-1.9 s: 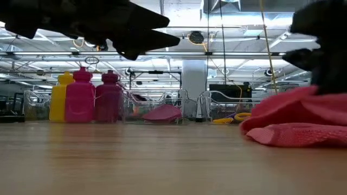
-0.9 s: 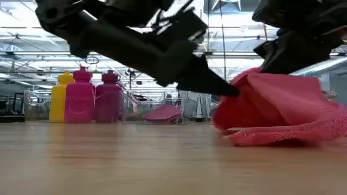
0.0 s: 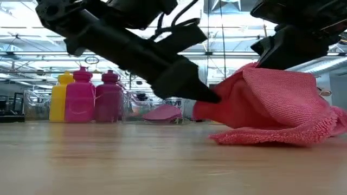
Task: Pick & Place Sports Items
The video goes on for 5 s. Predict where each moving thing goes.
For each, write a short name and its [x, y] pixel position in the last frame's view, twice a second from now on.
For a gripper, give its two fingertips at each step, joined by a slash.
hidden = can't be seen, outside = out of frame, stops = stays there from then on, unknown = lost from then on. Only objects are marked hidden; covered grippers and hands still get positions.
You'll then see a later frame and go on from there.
pink microfiber towel: [274, 107] [263, 111] [259, 112] [254, 112] [241, 110] [224, 105] [216, 100] [206, 88] [196, 76] [189, 69] [180, 75]
left gripper: [220, 100]/[219, 99] [188, 74]/[187, 72] [185, 75]/[183, 73] [188, 75]/[187, 73] [182, 68]/[181, 66] [168, 57]/[167, 55] [162, 51]/[161, 49] [155, 38]/[154, 36] [148, 25]/[146, 23] [139, 20]/[137, 18] [126, 33]/[125, 30]
right gripper: [258, 69]/[256, 67] [234, 69]/[232, 67] [194, 57]/[191, 54] [197, 76]/[203, 66] [210, 90]/[217, 78] [223, 93]/[226, 87] [220, 83]/[222, 81] [218, 59]/[219, 56] [215, 34]/[217, 31] [218, 14]/[220, 11] [231, 32]/[233, 29]

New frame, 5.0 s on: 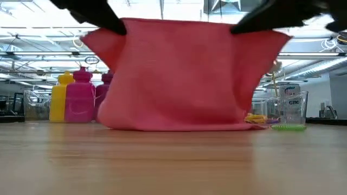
pink microfiber towel: [180, 75] [175, 73] [176, 121] [176, 140] [176, 140] [176, 140] [175, 140] [176, 143] stops
left gripper: [126, 33]/[125, 30] [101, 21]/[101, 17] [66, 6]/[83, 16] [99, 37]/[126, 34] [147, 108]/[153, 106] [138, 121]/[143, 119] [129, 123]/[134, 121] [131, 126]/[134, 125] [134, 120]/[137, 118] [127, 88]/[121, 94] [113, 38]/[94, 58]
right gripper: [231, 32]/[233, 29] [262, 41]/[263, 37] [296, 12]/[266, 26] [252, 38]/[233, 31] [235, 96]/[220, 93] [239, 110]/[220, 105] [239, 125]/[223, 120] [280, 134]/[262, 132] [261, 97]/[244, 96] [258, 80]/[245, 79] [265, 75]/[260, 72]

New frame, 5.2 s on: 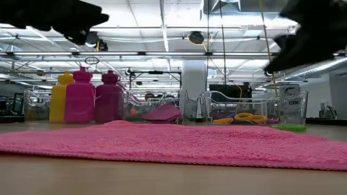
green coil wristband: [289, 128] [289, 128] [289, 128] [289, 128] [265, 100] [240, 69] [246, 78] [257, 101] [267, 119] stops
left gripper: [108, 18]/[82, 44] [109, 23]/[82, 48] [110, 25]/[82, 50] [110, 26]/[81, 51] [110, 26]/[82, 51] [111, 26]/[82, 51] [110, 27]/[82, 52] [110, 29]/[80, 53] [110, 34]/[82, 56] [115, 53]/[95, 66] [120, 72]/[109, 76]
right gripper: [268, 73]/[265, 70] [280, 106]/[274, 102] [286, 122]/[278, 118] [290, 127]/[280, 125] [271, 100]/[265, 98] [249, 71]/[245, 68] [247, 74]/[244, 72] [251, 86]/[247, 84] [252, 96]/[248, 94] [245, 97]/[240, 94] [237, 97]/[232, 93]

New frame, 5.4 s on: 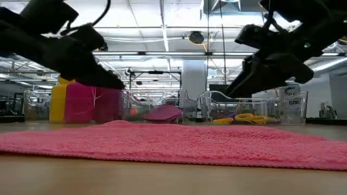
left gripper: [124, 88]/[119, 84] [123, 107]/[119, 105] [125, 116]/[126, 114] [123, 121]/[126, 119] [120, 122]/[123, 121] [120, 123]/[122, 121] [119, 123]/[121, 121] [119, 123]/[121, 122] [118, 124]/[121, 122] [118, 124]/[120, 122] [121, 121]/[123, 119]
right gripper: [231, 98]/[226, 93] [239, 111]/[235, 106] [239, 113]/[236, 108] [240, 115]/[236, 109] [240, 115]/[236, 109] [242, 118]/[238, 113] [246, 125]/[243, 120] [248, 128]/[245, 124] [247, 128]/[246, 124] stops

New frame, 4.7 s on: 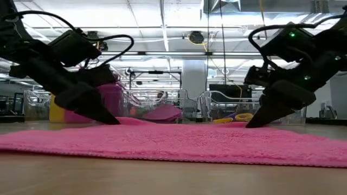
pink microfiber towel: [176, 142] [176, 141] [178, 136] [178, 128] [177, 122] [177, 119] [177, 119] [175, 118] [173, 122] [173, 137] [173, 142]
left gripper: [118, 124]/[120, 122] [124, 119]/[125, 117] [121, 117]/[124, 114] [108, 93]/[110, 89] [82, 88]/[85, 84] [55, 80]/[59, 76] [41, 79]/[45, 75] [30, 77]/[34, 73] [15, 74]/[28, 72] [4, 73]/[37, 79] [2, 61]/[47, 80]
right gripper: [246, 127]/[247, 125] [245, 126]/[245, 124] [243, 106]/[242, 103] [256, 100]/[255, 96] [269, 89]/[267, 86] [285, 89]/[282, 84] [293, 89]/[289, 84] [303, 93]/[298, 87] [315, 93]/[300, 90] [334, 90]/[294, 94] [331, 83]/[285, 91]

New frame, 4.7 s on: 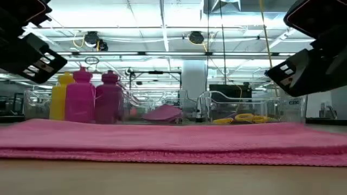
pink microfiber towel: [173, 142] [173, 142] [173, 142] [173, 142] [167, 139] [120, 134] [108, 133] [108, 133] [108, 133] [108, 133] [119, 132]
left gripper: [0, 73]/[41, 82] [7, 57]/[53, 78] [62, 97]/[88, 89] [72, 128]/[103, 127] [88, 132]/[110, 131] [91, 110]/[100, 108] [59, 106]/[71, 103] [19, 108]/[39, 103] [1, 118]/[16, 112] [4, 123]/[12, 119] [28, 122]/[34, 120]
right gripper: [342, 89]/[292, 96] [322, 80]/[279, 89] [282, 84]/[246, 95] [289, 112]/[251, 117] [285, 118]/[249, 120] [282, 116]/[247, 119] [282, 115]/[245, 116] [282, 113]/[243, 112] [320, 112]/[263, 113] [344, 113]/[295, 115] [346, 114]/[304, 115]

